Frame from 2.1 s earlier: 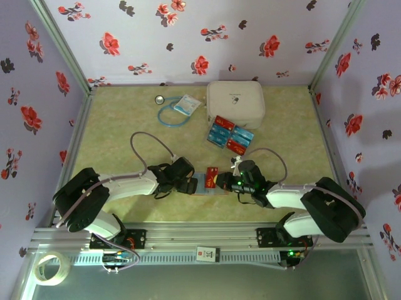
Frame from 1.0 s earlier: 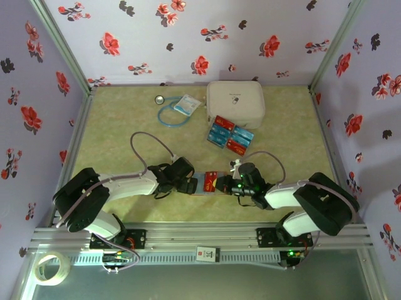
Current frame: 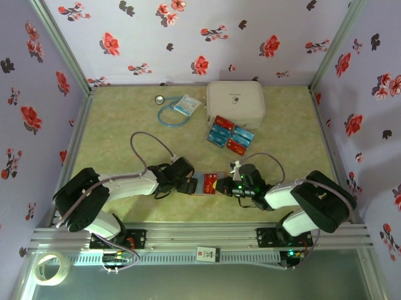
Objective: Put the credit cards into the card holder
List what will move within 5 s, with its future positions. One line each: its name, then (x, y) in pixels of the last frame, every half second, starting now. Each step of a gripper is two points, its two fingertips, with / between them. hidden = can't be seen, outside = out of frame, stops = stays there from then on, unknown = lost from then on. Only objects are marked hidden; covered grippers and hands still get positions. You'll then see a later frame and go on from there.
red VIP credit card: (210, 184) (208, 183) (206, 183) (208, 183) (208, 184) (208, 184) (205, 184) (202, 184) stops
robot's left gripper: (171, 179)/(192, 184) (171, 179)/(192, 184) (171, 179)/(192, 184) (168, 179)/(189, 183) (167, 179)/(188, 182) (165, 179)/(186, 183) stops
robot's right gripper: (215, 185)/(215, 185) (212, 186)/(212, 186) (207, 182)/(212, 184) (210, 179)/(218, 181) (220, 177)/(221, 177) (218, 179)/(218, 179) (213, 180)/(213, 180) (205, 179)/(205, 179) (205, 175)/(206, 175) (209, 180)/(209, 180) (208, 181)/(208, 181)

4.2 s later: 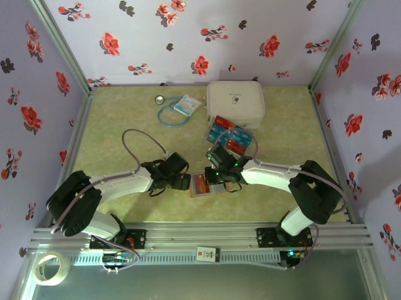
robot's left gripper: (163, 177)/(184, 180) (163, 179)/(184, 183) (163, 179)/(184, 183) (163, 179)/(184, 183) (154, 176)/(176, 178) (153, 177)/(175, 179) (161, 181)/(182, 184) stops
robot's right gripper: (208, 178)/(208, 178) (209, 181)/(209, 181) (207, 182)/(207, 182) (203, 182)/(203, 182) (202, 183)/(203, 182) (207, 178)/(209, 177) (220, 177)/(226, 177) (217, 179)/(223, 179) (215, 181)/(222, 181) (212, 181)/(220, 181) (207, 182)/(214, 182)

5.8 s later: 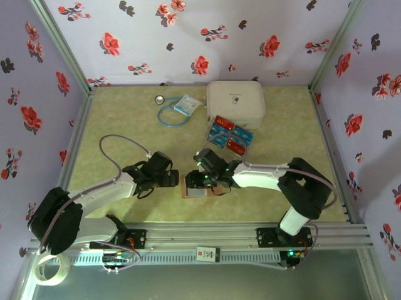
robot's left gripper: (151, 176)/(173, 176) (151, 178)/(173, 177) (164, 179)/(186, 182) (168, 180)/(190, 186) (166, 179)/(188, 184) (166, 178)/(187, 184) (162, 172)/(184, 177) (155, 172)/(176, 171) (157, 174)/(178, 172) (161, 169)/(181, 166) (160, 169)/(180, 165)
robot's right gripper: (187, 183)/(194, 183) (187, 178)/(194, 177) (227, 176)/(236, 177) (229, 180)/(231, 180) (232, 181)/(232, 181) (230, 180)/(236, 181) (232, 157)/(244, 158) (224, 138)/(234, 136) (221, 140)/(228, 138) (217, 136)/(224, 132) (216, 136)/(222, 133)

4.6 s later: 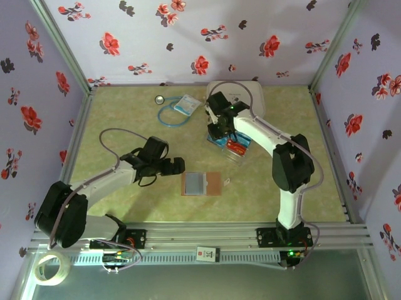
blue credit card: (217, 139) (217, 139) (217, 139) (217, 139) (217, 139) (217, 139) (217, 139) (217, 138) (216, 137) (213, 143) (212, 156)
robot's left gripper: (161, 169)/(181, 166) (160, 169)/(180, 165) (160, 169)/(180, 165) (159, 169)/(180, 165) (159, 169)/(179, 165) (159, 169)/(179, 166) (160, 169)/(180, 166) (158, 170)/(178, 167) (158, 169)/(178, 167) (163, 174)/(184, 175) (167, 179)/(188, 185)
robot's right gripper: (216, 135)/(223, 132) (216, 136)/(223, 133) (216, 139)/(222, 135) (217, 140)/(220, 138) (216, 141)/(220, 139) (216, 139)/(219, 137) (217, 138)/(217, 138) (216, 137)/(216, 137) (216, 130)/(216, 130) (216, 146)/(216, 146) (216, 161)/(216, 161)

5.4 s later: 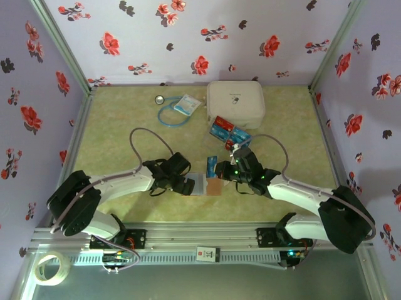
blue credit card: (212, 167) (210, 170) (209, 171) (208, 174) (206, 176) stops
robot's right gripper: (216, 168)/(216, 168) (214, 171)/(214, 171) (212, 172)/(212, 172) (211, 175)/(211, 175) (209, 178)/(209, 178) (208, 179)/(208, 179) (207, 180)/(207, 180) (209, 181)/(209, 181) (209, 182)/(209, 182) (208, 181)/(208, 181) (212, 178)/(212, 178)

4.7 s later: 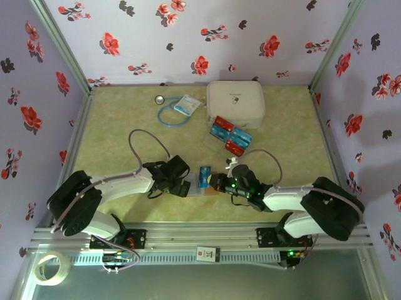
blue credit card: (204, 177) (207, 179) (206, 180) (205, 179) (203, 180) (202, 181) (200, 182) (199, 183) stops
robot's left gripper: (163, 181)/(184, 188) (165, 180)/(186, 187) (164, 181)/(185, 189) (163, 182)/(184, 190) (163, 182)/(183, 190) (163, 182)/(184, 190) (163, 182)/(184, 190) (163, 182)/(184, 190) (163, 182)/(183, 190) (162, 181)/(182, 188) (156, 177)/(177, 182)
robot's right gripper: (209, 179)/(209, 179) (213, 180)/(213, 180) (210, 181)/(210, 181) (209, 181)/(209, 181) (207, 181)/(207, 181) (206, 182)/(206, 182) (206, 184)/(206, 184) (205, 186)/(205, 186) (204, 186)/(204, 186) (197, 183)/(200, 184) (195, 181)/(200, 183)

